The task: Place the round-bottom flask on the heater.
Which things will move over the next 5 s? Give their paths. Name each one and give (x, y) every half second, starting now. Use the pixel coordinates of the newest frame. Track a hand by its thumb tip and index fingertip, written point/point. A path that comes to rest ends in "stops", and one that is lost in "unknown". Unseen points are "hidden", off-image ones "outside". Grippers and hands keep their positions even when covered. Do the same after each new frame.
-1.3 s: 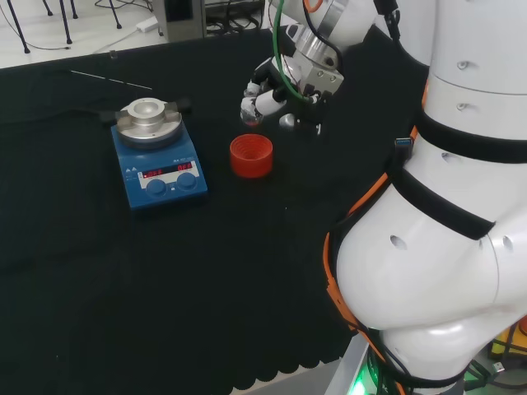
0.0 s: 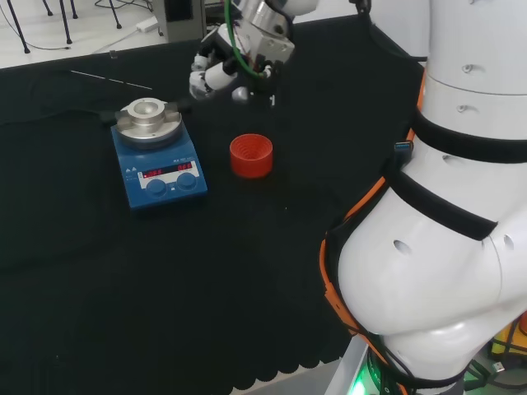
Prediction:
clear round-bottom flask: (199, 85) (178, 85) (164, 86) (154, 87) (147, 88) (142, 91) (139, 95) (140, 99) (141, 101) stops
five-fingered robot hand: (195, 79)/(198, 66) (173, 79)/(175, 66) (159, 80)/(160, 67) (149, 81)/(149, 68) (142, 81)/(143, 68) (136, 84)/(137, 72) (133, 89)/(134, 76) (133, 92)/(134, 79) (134, 95)/(135, 82) stops

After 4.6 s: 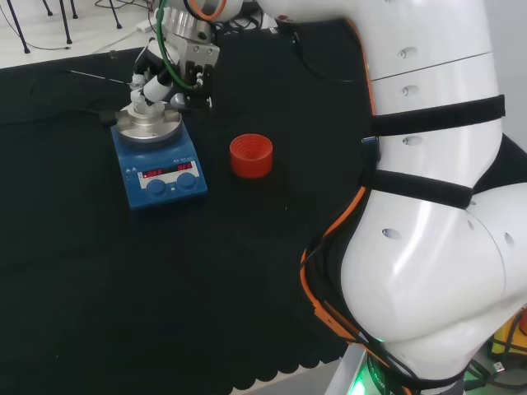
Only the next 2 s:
five-fingered robot hand: (136, 96)/(136, 84) (137, 95)/(139, 83) (141, 93)/(139, 72) (142, 88)/(142, 64) (143, 85)/(143, 60)

